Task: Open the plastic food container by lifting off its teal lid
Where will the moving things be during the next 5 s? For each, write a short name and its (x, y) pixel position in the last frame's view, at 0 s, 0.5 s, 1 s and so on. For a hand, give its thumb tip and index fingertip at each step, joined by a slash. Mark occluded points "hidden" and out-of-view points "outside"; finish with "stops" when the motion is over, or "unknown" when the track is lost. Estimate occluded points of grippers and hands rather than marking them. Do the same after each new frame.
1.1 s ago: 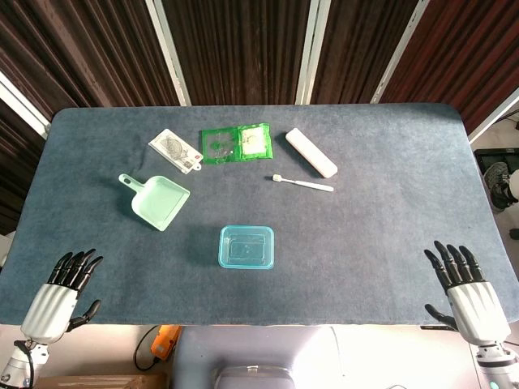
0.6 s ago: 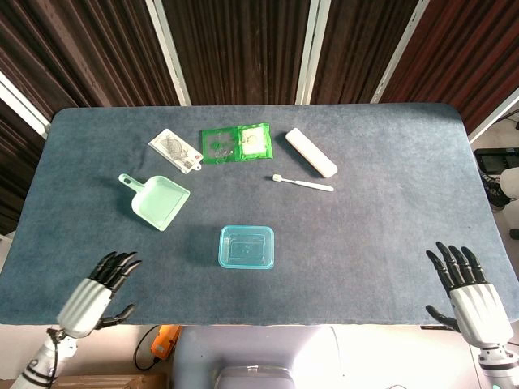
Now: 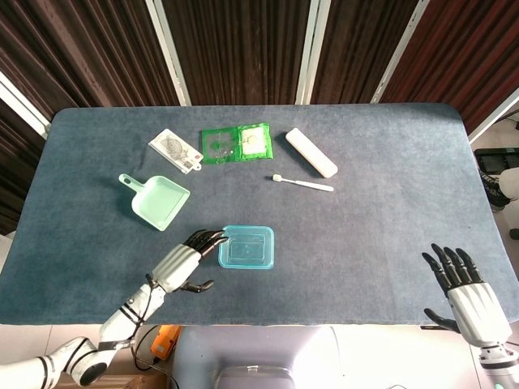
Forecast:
teal plastic lid: (247, 247) (247, 247) (247, 247) (247, 247) (251, 251) (259, 261) (263, 266) stops
clear plastic container: (247, 248) (247, 248) (247, 248) (247, 247) (251, 252) (259, 262) (263, 267) stops
left robot hand: (212, 282)/(228, 238) (229, 275)/(243, 233) (237, 271)/(251, 229) (240, 269)/(254, 226) (244, 274)/(259, 230) (250, 284)/(266, 239) (255, 289)/(271, 244) (258, 292)/(275, 247) stops
right robot hand: (424, 310)/(423, 253) (428, 309)/(428, 252) (430, 308)/(430, 252) (430, 309)/(430, 252) (417, 308)/(412, 252) (377, 304)/(365, 259) (320, 301)/(307, 277) (295, 300)/(285, 283) (287, 301)/(280, 286) (285, 297)/(279, 284) (285, 296)/(281, 282)

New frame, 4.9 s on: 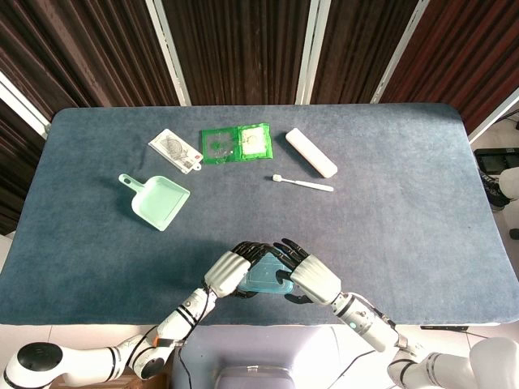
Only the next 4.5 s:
teal plastic lid: (265, 270) (265, 269) (267, 270) (268, 272) (268, 275) (272, 270) (283, 252) (310, 233) (336, 233) (338, 246)
clear plastic container: (265, 271) (265, 270) (266, 271) (267, 275) (267, 280) (271, 281) (274, 279) stops
left robot hand: (257, 293)/(271, 246) (258, 292)/(272, 247) (258, 293)/(276, 249) (258, 297)/(276, 252) (257, 301)/(276, 257) (259, 300)/(277, 257) (253, 288)/(270, 249) (227, 279)/(242, 240) (192, 278)/(203, 236) (178, 277)/(186, 235)
right robot hand: (285, 296)/(281, 283) (285, 295)/(281, 280) (285, 291)/(282, 277) (282, 286)/(278, 275) (277, 282)/(274, 276) (284, 275)/(280, 269) (296, 262)/(293, 255) (325, 242)/(321, 235) (346, 239)/(341, 232) (345, 249)/(337, 240)

